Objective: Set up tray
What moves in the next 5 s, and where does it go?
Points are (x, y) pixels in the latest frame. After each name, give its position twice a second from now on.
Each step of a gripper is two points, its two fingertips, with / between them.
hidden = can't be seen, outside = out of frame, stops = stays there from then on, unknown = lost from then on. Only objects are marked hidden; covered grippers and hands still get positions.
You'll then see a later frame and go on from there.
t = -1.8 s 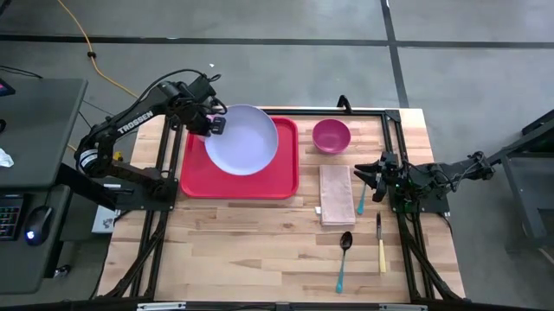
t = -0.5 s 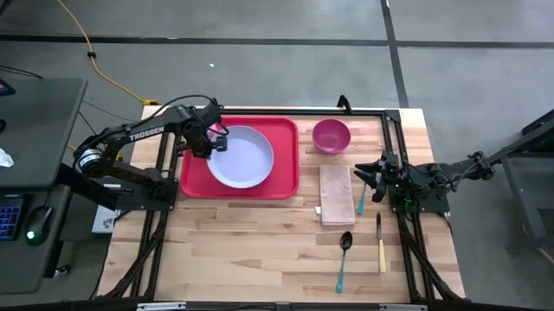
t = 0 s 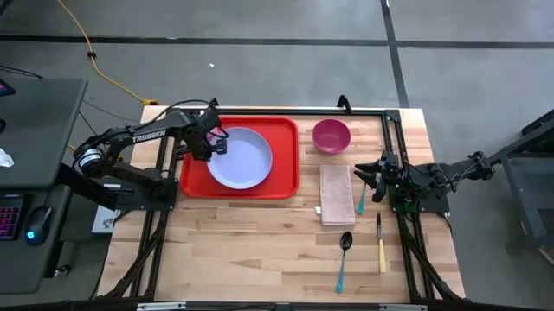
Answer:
robot's left gripper: (209, 161)/(209, 161) (209, 161)/(209, 161) (207, 159)/(208, 159) (206, 159)/(208, 159) (201, 163)/(207, 162) (203, 163)/(208, 162) (201, 140)/(206, 138) (188, 129)/(191, 127) (187, 128)/(189, 128) (189, 119)/(190, 121) (190, 124)/(190, 126)
robot's right gripper: (353, 171)/(355, 167) (353, 172)/(355, 167) (353, 172)/(355, 167) (353, 171)/(355, 167) (353, 171)/(355, 167) (353, 171)/(355, 167) (354, 170)/(355, 165) (354, 169)/(355, 165) (354, 169)/(355, 165) (354, 167)/(356, 163) (357, 160)/(360, 156)

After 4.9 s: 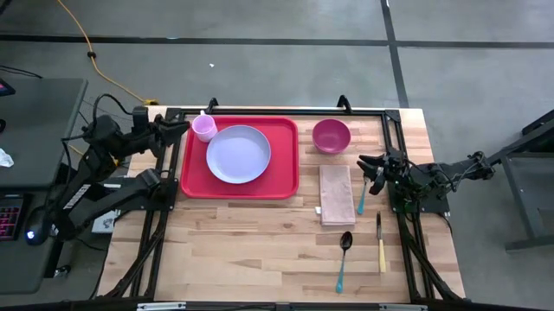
robot's left gripper: (190, 122)/(190, 125) (191, 128)/(191, 131) (198, 131)/(197, 134) (204, 135)/(204, 138) (202, 139)/(202, 142) (202, 140)/(202, 143) (202, 138)/(202, 141) (202, 143)/(204, 145) (200, 146)/(203, 149) stops
robot's right gripper: (356, 161)/(359, 157) (361, 151)/(364, 147) (366, 144)/(370, 140) (371, 137)/(375, 133) (374, 129)/(379, 126) (375, 123)/(381, 120) (376, 122)/(382, 119) (378, 121)/(385, 118) (379, 119)/(386, 117) (371, 111)/(378, 109) (351, 107)/(358, 104)

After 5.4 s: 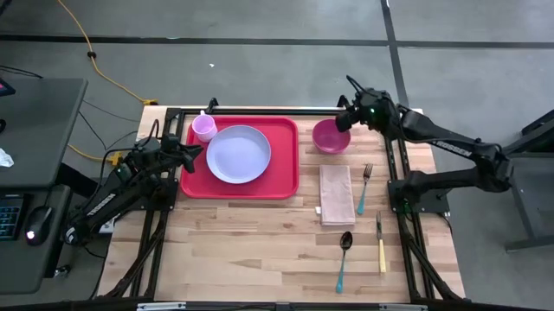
robot's left gripper: (200, 147)/(203, 149) (199, 142)/(202, 144) (210, 147)/(213, 149) (211, 153)/(214, 155) stops
robot's right gripper: (344, 104)/(350, 102) (347, 103)/(352, 101) (347, 105)/(353, 102) (347, 113)/(352, 110) (342, 124)/(349, 121) (341, 132)/(351, 127) (342, 134)/(351, 129) (342, 133)/(348, 130) (343, 133)/(347, 131) stops

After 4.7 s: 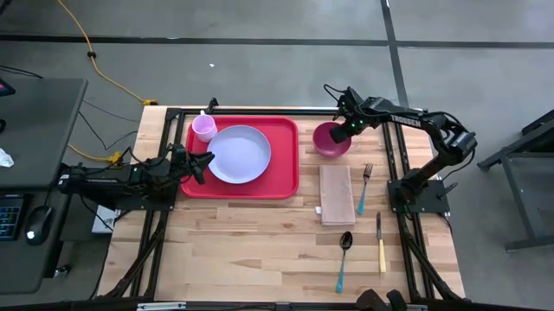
magenta bowl: (332, 139) (332, 139) (320, 131) (307, 127) (290, 133) (272, 140) (257, 145) (254, 142) stops
robot's left gripper: (211, 154)/(214, 157) (211, 154)/(214, 157) (211, 154)/(214, 157) (212, 154)/(214, 157) (216, 162)/(217, 164) (217, 161)/(218, 162) (210, 147)/(210, 148) (216, 138)/(219, 140) (221, 138)/(226, 139) (228, 141)/(234, 141) (225, 140)/(231, 140)
robot's right gripper: (345, 132)/(345, 132) (345, 130)/(345, 130) (338, 120)/(338, 120) (318, 115)/(318, 115) (289, 121)/(289, 121) (275, 125)/(275, 125) (267, 129)/(267, 129) (261, 126)/(261, 126) stops

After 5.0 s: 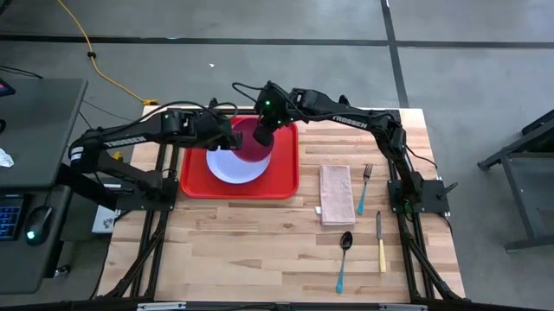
magenta bowl: (251, 140) (249, 140) (248, 144) (248, 145) (248, 145) (247, 146) (244, 147) (238, 147) (232, 148) (234, 149) (236, 150)
robot's left gripper: (225, 140)/(231, 140) (223, 138)/(229, 138) (223, 139)/(229, 139) (224, 142)/(230, 142) (224, 142)/(229, 142) (222, 142)/(228, 142) (226, 144)/(228, 145) (225, 144)/(227, 144) (212, 146)/(214, 146) (214, 148)/(216, 148) (218, 150)/(220, 150)
robot's right gripper: (261, 122)/(261, 122) (258, 122)/(258, 122) (256, 128)/(256, 128) (257, 127)/(257, 127) (257, 127)/(257, 127) (252, 131)/(252, 131) (250, 128)/(250, 128) (249, 126)/(249, 126) (249, 128)/(251, 124) (266, 126)/(268, 121) (266, 125)/(269, 121)

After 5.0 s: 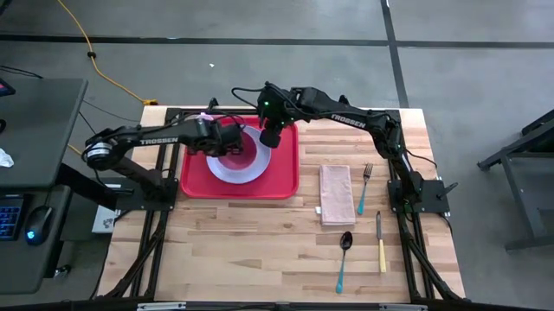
robot's left gripper: (218, 150)/(220, 150) (222, 152)/(223, 152) (221, 151)/(223, 152) (221, 151)/(224, 151) (219, 151)/(224, 152) (217, 151)/(227, 152) (216, 152)/(228, 152) (213, 152)/(225, 153) (210, 152)/(221, 154) (212, 147)/(223, 149) (204, 132)/(216, 134)

